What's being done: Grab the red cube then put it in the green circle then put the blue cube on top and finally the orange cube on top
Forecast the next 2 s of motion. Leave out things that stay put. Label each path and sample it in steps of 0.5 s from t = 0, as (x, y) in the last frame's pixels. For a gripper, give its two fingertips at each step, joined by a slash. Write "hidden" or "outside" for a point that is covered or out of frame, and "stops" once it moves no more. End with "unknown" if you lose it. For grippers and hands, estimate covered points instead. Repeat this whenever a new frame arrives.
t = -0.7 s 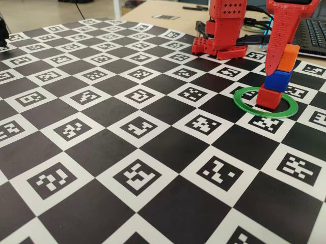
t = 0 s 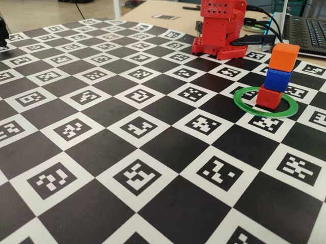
red robot gripper: outside (138, 16)/(136, 15) (151, 39)/(148, 38) (163, 56)/(161, 55) (170, 64)/(168, 63)

